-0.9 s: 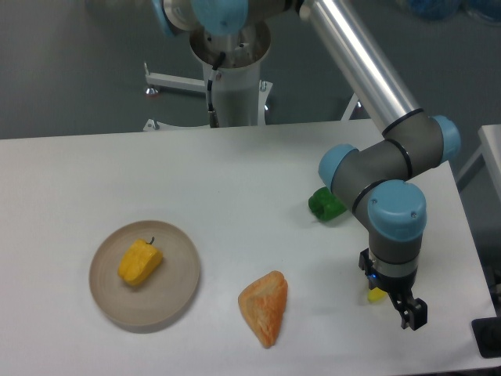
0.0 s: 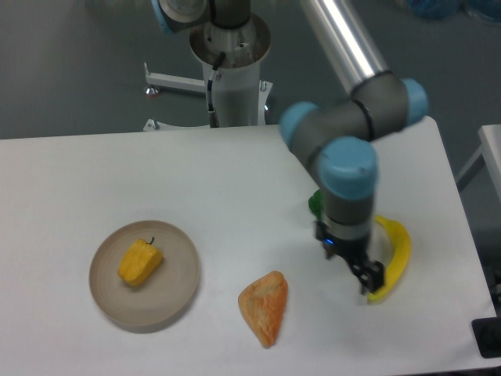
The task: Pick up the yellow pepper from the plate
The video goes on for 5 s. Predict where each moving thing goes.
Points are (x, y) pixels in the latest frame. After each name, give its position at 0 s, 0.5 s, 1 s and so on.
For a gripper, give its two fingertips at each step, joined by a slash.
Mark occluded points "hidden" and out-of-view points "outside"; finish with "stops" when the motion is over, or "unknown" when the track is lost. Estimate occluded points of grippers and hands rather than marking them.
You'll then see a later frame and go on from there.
yellow bell pepper: (140, 262) (140, 262) (140, 262) (140, 262) (140, 262) (140, 262) (139, 262) (139, 264) (209, 263) (272, 254) (295, 251)
gripper: (366, 289)/(334, 257) (270, 257)/(232, 235) (189, 243)/(148, 228) (165, 254)/(127, 236) (159, 256)/(124, 237) (158, 257)/(123, 237) (155, 258)/(132, 244) (152, 257)/(135, 246) (225, 258)/(208, 245) (295, 251)/(279, 237) (313, 249)/(296, 234)

